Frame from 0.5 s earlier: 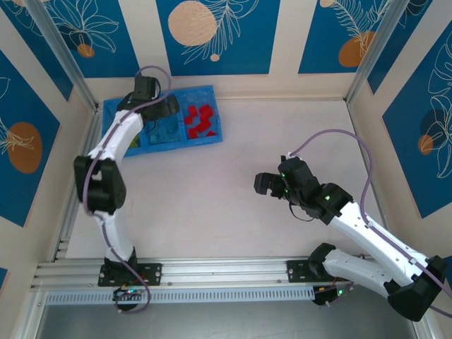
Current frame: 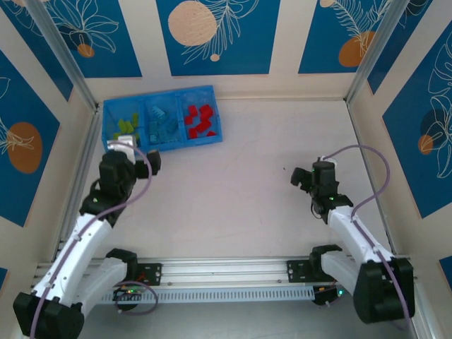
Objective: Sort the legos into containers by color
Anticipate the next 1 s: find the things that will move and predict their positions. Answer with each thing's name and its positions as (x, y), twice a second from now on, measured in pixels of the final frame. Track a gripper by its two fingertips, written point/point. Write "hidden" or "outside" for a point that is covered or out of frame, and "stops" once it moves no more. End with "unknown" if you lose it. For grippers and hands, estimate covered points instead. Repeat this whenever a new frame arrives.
robot's left gripper: (125, 154)/(153, 152) (128, 172)/(154, 172) (132, 165)/(157, 165)
robot's right gripper: (299, 172)/(324, 180) (289, 162)/(312, 165) (289, 157)/(312, 158)

